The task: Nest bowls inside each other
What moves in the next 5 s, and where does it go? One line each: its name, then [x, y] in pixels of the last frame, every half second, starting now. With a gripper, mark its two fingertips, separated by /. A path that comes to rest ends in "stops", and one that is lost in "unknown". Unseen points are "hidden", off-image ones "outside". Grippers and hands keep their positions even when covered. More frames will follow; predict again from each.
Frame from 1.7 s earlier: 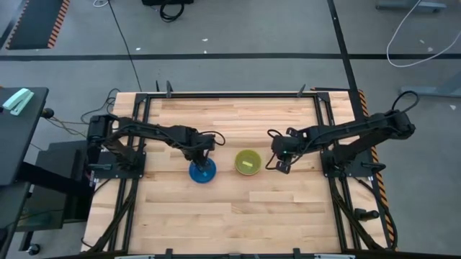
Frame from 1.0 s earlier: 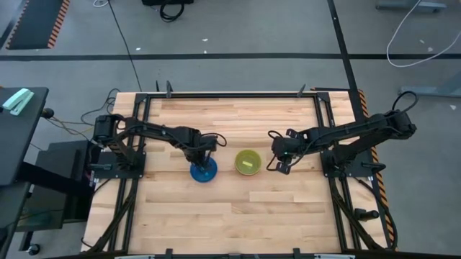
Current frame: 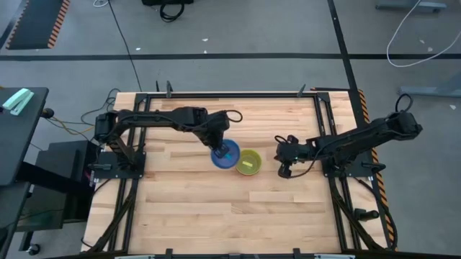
green and orange nested bowls: [248, 163] [241, 161] [234, 160] [230, 158] [229, 157] [229, 156] [229, 156] [228, 154] stops
robot's left gripper: [219, 146]/[219, 146] [223, 140]/[223, 140] [222, 142]/[222, 142] [220, 148]/[220, 148] [221, 146]/[221, 146] [221, 145]/[221, 146] [222, 146]/[223, 147] [221, 145]/[224, 148] [220, 141]/[224, 145] [219, 137]/[223, 140] [215, 127]/[218, 131]
robot's right gripper: [275, 158]/[275, 158] [265, 166]/[265, 166] [249, 167]/[249, 167] [245, 164]/[245, 164] [249, 164]/[249, 164] [249, 161]/[249, 161] [255, 155]/[255, 155] stops

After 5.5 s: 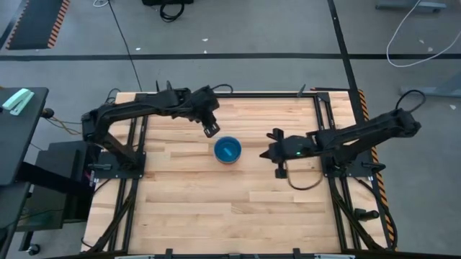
robot's left gripper: [212, 115]/[215, 120] [209, 116]/[213, 122] [205, 127]/[208, 133] [188, 129]/[192, 133] [188, 131]/[192, 135] [190, 137]/[194, 143] [187, 141]/[191, 147] [191, 154]/[193, 161] [191, 158]/[192, 165] [182, 150]/[183, 158] [175, 143]/[175, 151]
robot's right gripper: [260, 156]/[260, 156] [279, 157]/[279, 157] [282, 157]/[282, 156] [283, 162]/[283, 161] [284, 161]/[284, 161] [288, 170]/[288, 169] [289, 171]/[288, 170] [289, 176]/[288, 175] [292, 181]/[291, 180] [298, 171]/[298, 171] [306, 166]/[306, 165]

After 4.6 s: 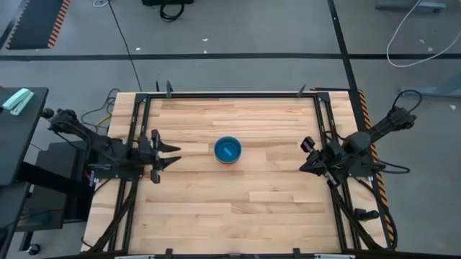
robot's left gripper: [181, 149]/[181, 157] [174, 142]/[174, 150] [166, 135]/[167, 142] [161, 132]/[162, 139] [156, 124]/[158, 131] [161, 129]/[162, 136] [168, 136]/[170, 142] [170, 138]/[171, 144] [171, 139]/[172, 146] [175, 150]/[175, 157] [176, 158]/[175, 165]
robot's right gripper: [300, 170]/[300, 169] [308, 165]/[307, 164] [313, 159]/[313, 158] [314, 153]/[314, 152] [310, 144]/[310, 143] [308, 143]/[308, 142] [301, 148]/[301, 148] [298, 150]/[298, 150] [297, 152]/[296, 151] [296, 152]/[296, 151] [293, 156]/[292, 155]

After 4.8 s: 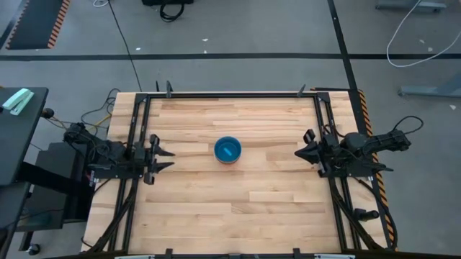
robot's left gripper: [175, 155]/[174, 162] [177, 158]/[176, 166] [178, 151]/[178, 158] [178, 147]/[179, 154] [178, 146]/[179, 153] [178, 146]/[179, 153] [178, 145]/[179, 152] [178, 162]/[177, 169] [179, 161]/[177, 168] [179, 150]/[179, 157] [179, 143]/[179, 149]
robot's right gripper: [295, 153]/[295, 152] [291, 154]/[291, 153] [288, 147]/[288, 146] [287, 146]/[287, 145] [291, 141]/[291, 140] [289, 143]/[289, 142] [288, 146]/[288, 145] [288, 146]/[288, 145] [289, 144]/[288, 144] [289, 134]/[289, 134] [288, 135]/[288, 134]

